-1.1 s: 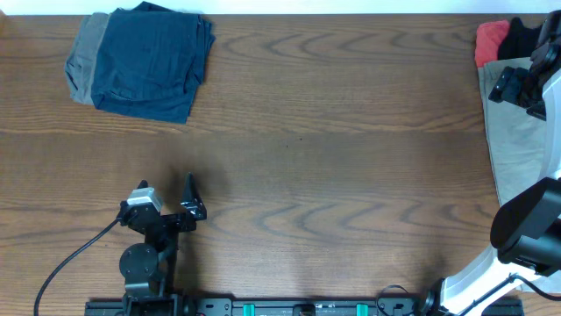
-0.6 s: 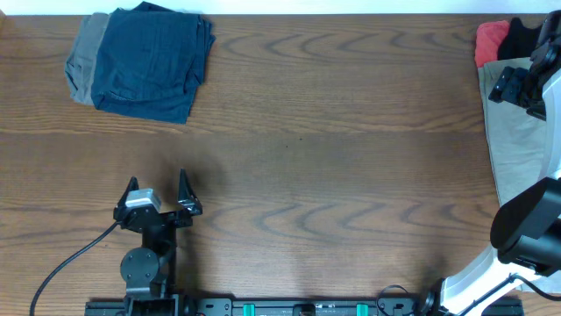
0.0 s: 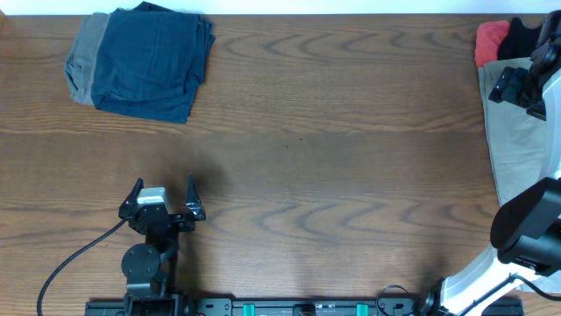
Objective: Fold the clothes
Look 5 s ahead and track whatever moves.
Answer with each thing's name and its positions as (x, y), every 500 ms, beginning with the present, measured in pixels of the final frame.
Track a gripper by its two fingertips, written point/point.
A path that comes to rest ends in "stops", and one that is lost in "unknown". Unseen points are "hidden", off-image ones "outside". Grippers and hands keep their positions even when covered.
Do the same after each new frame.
robot's right gripper: (507, 98)/(556, 116) (507, 98)/(556, 116) (507, 98)/(556, 116) (510, 82)/outside (517, 71)/outside (521, 134)/outside (443, 164)/(498, 167) (417, 171)/(466, 167) (405, 172)/(452, 165) (397, 180)/(443, 172) (399, 179)/(447, 172)

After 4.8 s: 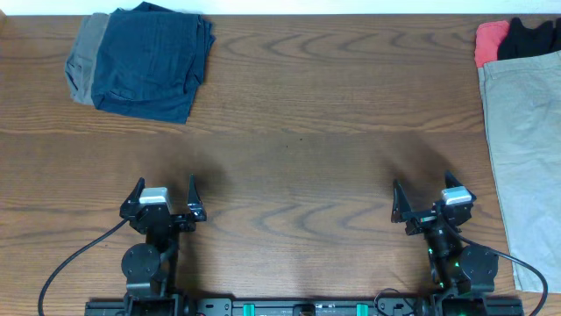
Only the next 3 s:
robot's right gripper: (397, 180)/(444, 171) (407, 177)/(456, 173) (412, 176)/(461, 174) stops

